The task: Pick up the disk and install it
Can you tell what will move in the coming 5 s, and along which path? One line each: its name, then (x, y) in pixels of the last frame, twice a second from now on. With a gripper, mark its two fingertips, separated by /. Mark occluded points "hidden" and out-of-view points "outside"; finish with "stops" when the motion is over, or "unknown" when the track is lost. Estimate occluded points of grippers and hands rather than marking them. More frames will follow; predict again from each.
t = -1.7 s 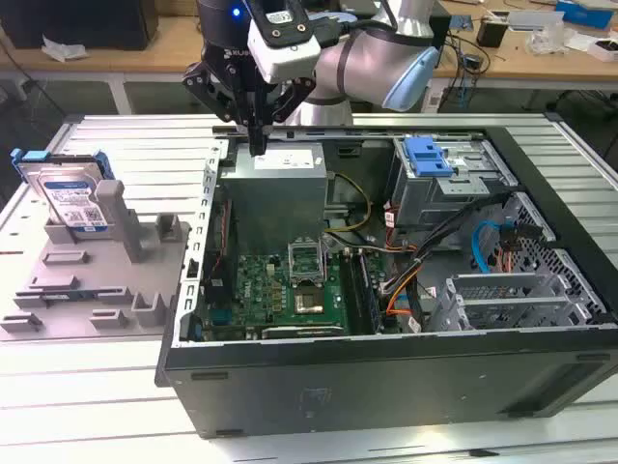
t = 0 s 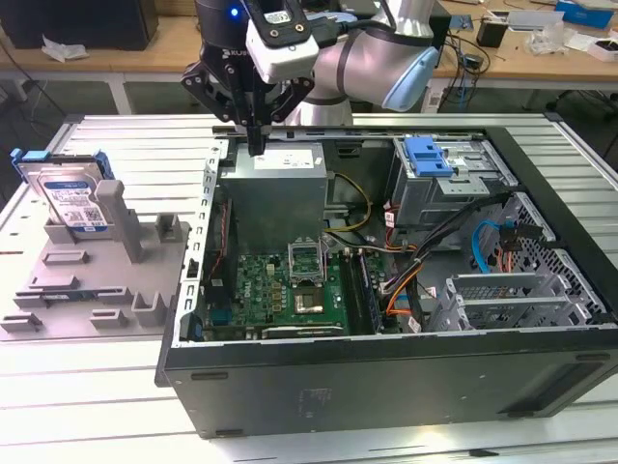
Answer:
gripper: (254, 152)/(254, 152) (243, 151)/(242, 151) (233, 149)/(233, 149) (223, 147)/(223, 147) (210, 146)/(210, 146) (198, 145)/(197, 145) (186, 143)/(186, 143) (176, 142)/(175, 142) (164, 141)/(163, 141) (152, 140)/(152, 140) (137, 139)/(137, 139)

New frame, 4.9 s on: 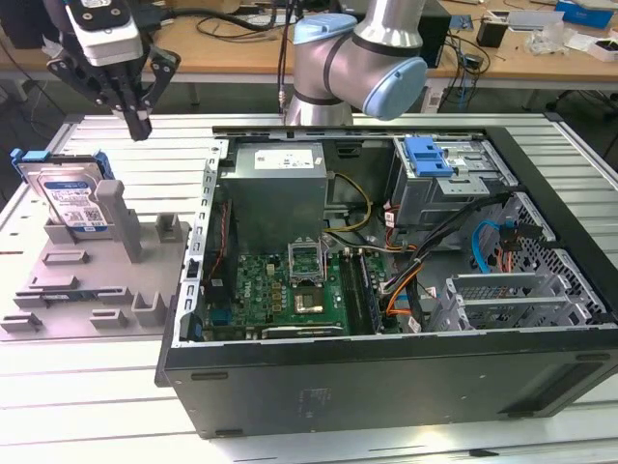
gripper: (141, 139)/(140, 139) (128, 138)/(128, 138) (118, 137)/(117, 137) (105, 136)/(105, 136) (95, 134)/(94, 134) (84, 133)/(84, 133) (74, 132)/(73, 132) (66, 131)/(65, 131) (58, 129)/(58, 129) (51, 126)/(51, 126) (43, 125)/(43, 125)

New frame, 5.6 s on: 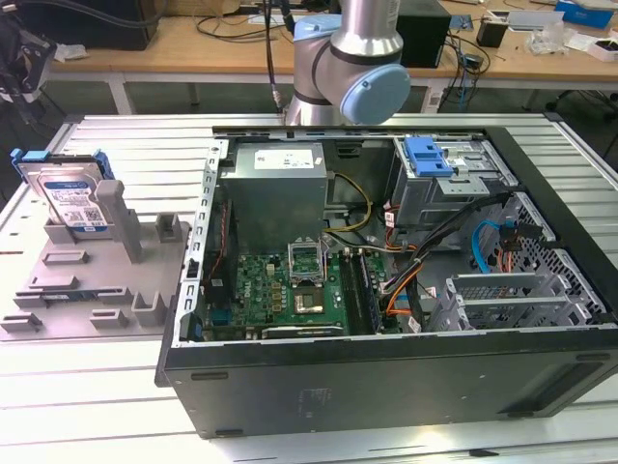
gripper: (33, 122)/(33, 122) (33, 122)/(32, 122) (33, 121)/(32, 121) (33, 121)/(32, 121) (33, 121)/(32, 121) (33, 121)/(32, 121) (32, 121)/(31, 121) (31, 121)/(31, 121) (30, 121)/(30, 121) (34, 121)/(23, 122) (44, 118)/(10, 124)

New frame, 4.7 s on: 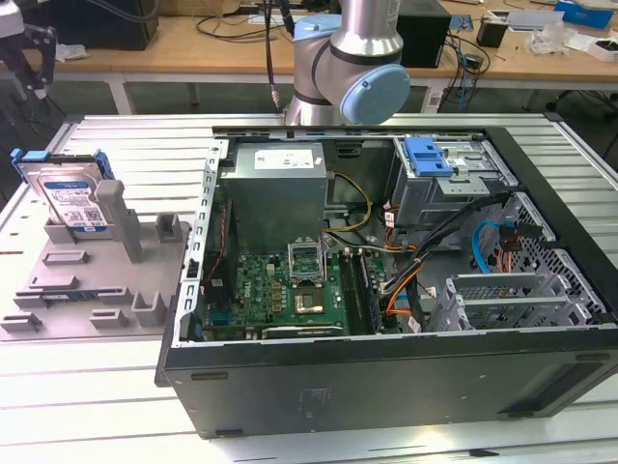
gripper: (37, 120)/(20, 123) (44, 118)/(9, 124) (43, 117)/(8, 125) (42, 117)/(8, 127) (40, 116)/(7, 128) (39, 116)/(7, 129) (37, 116)/(8, 130) stops

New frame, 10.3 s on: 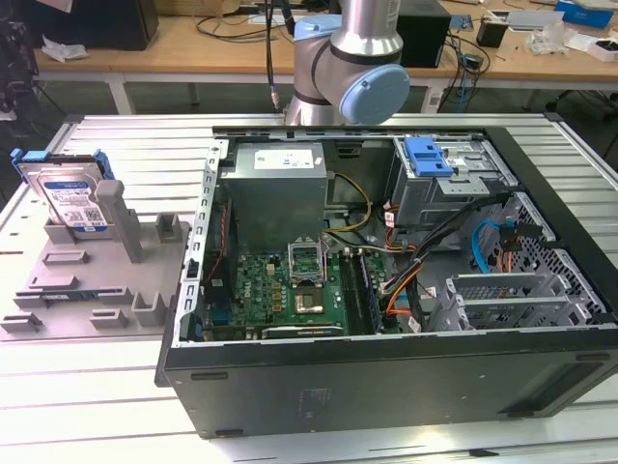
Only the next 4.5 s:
gripper: (33, 122)/(21, 139) (33, 124)/(21, 141) (33, 126)/(21, 143) (34, 128)/(22, 145) (35, 130)/(22, 147) (36, 133)/(23, 150) (37, 134)/(24, 151) (38, 137)/(26, 154) (40, 139)/(27, 156) (41, 141)/(28, 158)

